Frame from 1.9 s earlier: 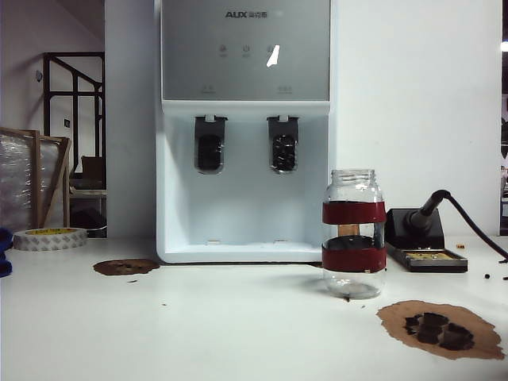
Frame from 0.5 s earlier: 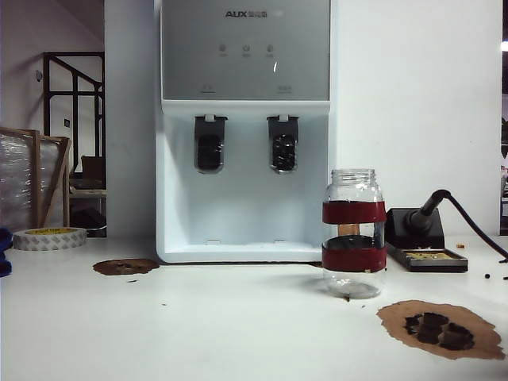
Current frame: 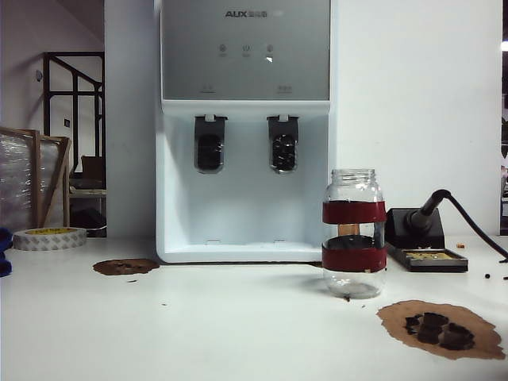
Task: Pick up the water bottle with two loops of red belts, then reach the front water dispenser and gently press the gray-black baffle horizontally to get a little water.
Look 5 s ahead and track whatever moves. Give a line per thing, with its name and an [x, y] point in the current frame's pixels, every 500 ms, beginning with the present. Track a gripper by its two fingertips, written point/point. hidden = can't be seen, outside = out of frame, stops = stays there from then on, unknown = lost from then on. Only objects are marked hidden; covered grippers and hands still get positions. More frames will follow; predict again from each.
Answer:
robot's left gripper: outside [55, 66]/[61, 58] [76, 34]/[92, 28] [83, 21]/[107, 7] [111, 30]/[144, 20] outside outside outside outside stops
robot's right gripper: outside outside outside outside outside [503, 58]/outside outside [415, 69]/[449, 81] [346, 163]/[385, 165] [351, 206]/[394, 205] [338, 244]/[381, 242]

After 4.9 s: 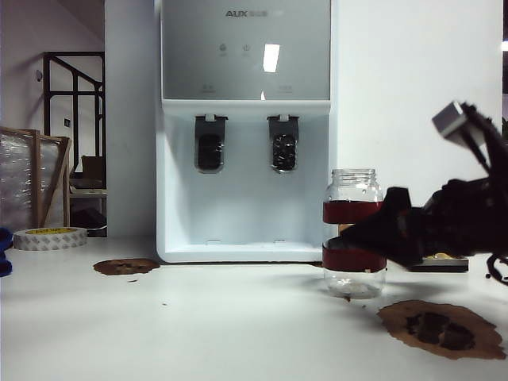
clear bottle with two red bands: [354, 233] [351, 233] [349, 233] [348, 232] [335, 219] [316, 198] [293, 173] [289, 175] [292, 188] [291, 194] [286, 188]
robot's right gripper: [341, 237]/[384, 234] [324, 228]/[365, 228] [309, 244]/[348, 242] [314, 243]/[345, 242] [311, 225]/[338, 226] [285, 215]/[316, 213] [259, 180]/[298, 179] [277, 186]/[318, 184] [261, 211]/[303, 208] [257, 190]/[298, 189] [261, 193]/[301, 191]

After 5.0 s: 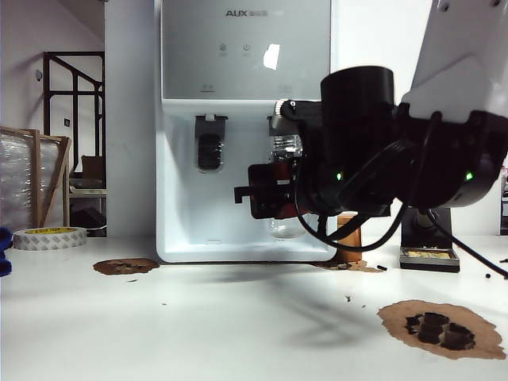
clear bottle with two red bands: [287, 187] [290, 195] [289, 193] [287, 192] [282, 187] [281, 187] [272, 193] [274, 184] [252, 137] [222, 143] [220, 184]
robot's right gripper: [260, 194]/[300, 191] [263, 202]/[302, 201] [267, 196]/[305, 196] [264, 196]/[302, 196] [259, 190]/[297, 190] [259, 191]/[297, 191] [245, 201]/[284, 198] [256, 192]/[297, 191] [222, 136]/[262, 139] [177, 149]/[212, 156] [177, 194]/[211, 193]

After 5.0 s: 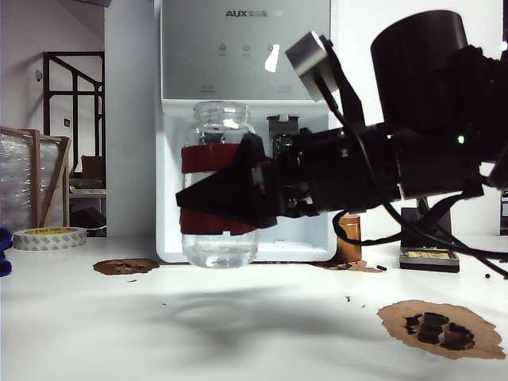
clear bottle with two red bands: [220, 185] [223, 212] [227, 231] [236, 235] [235, 248] [234, 248] [230, 249] [225, 247] stops
robot's right gripper: [177, 195]/[211, 194] [173, 234]/[206, 230] [182, 236]/[216, 235] [190, 244]/[226, 243] [189, 258]/[225, 257] [189, 261]/[225, 260] [193, 265]/[230, 258] [187, 266]/[223, 258] [189, 303]/[240, 289] [190, 303]/[243, 289] [218, 299]/[272, 288]

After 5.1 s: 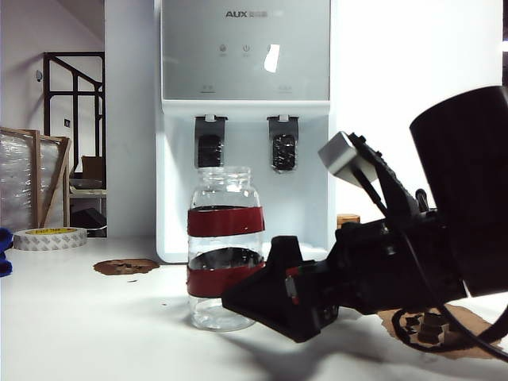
robot's right gripper: [218, 298]/[272, 287] [241, 272]/[295, 264] [309, 129]/[347, 138] [387, 118]/[407, 120] outside outside outside outside outside outside outside

